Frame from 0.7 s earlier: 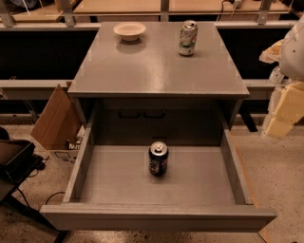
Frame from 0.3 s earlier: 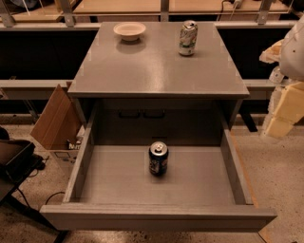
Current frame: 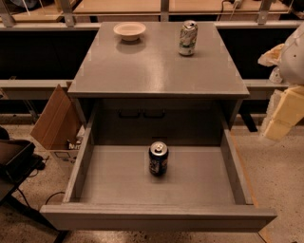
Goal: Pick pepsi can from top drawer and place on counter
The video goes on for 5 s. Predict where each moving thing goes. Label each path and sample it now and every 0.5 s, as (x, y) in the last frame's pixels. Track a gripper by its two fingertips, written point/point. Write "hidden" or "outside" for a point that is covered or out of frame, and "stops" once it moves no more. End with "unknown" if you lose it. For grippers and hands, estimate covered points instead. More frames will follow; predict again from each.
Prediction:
blue pepsi can: (158, 159) (158, 159) (158, 159) (158, 159) (158, 159) (158, 159) (158, 158) (155, 155) (149, 150) (130, 108) (116, 74)
robot gripper: (264, 141)/(259, 61) (237, 148)/(238, 78) (217, 151)/(220, 86) (199, 151)/(205, 91) (182, 154)/(189, 99) (168, 163)/(175, 112) (157, 165)/(162, 128) (148, 163)/(152, 138) (141, 156)/(146, 134) (118, 112)/(127, 88) (103, 75)/(114, 54)

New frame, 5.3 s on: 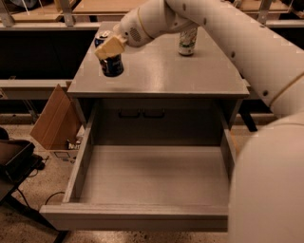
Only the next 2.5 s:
blue pepsi can: (109, 54) (109, 42) (119, 46) (125, 52) (123, 57) (122, 57)
robot gripper: (96, 53)/(107, 35) (97, 39)/(109, 25) (107, 43)/(117, 29) (114, 50)/(123, 36) (112, 56)/(121, 40) (107, 63)/(121, 36)

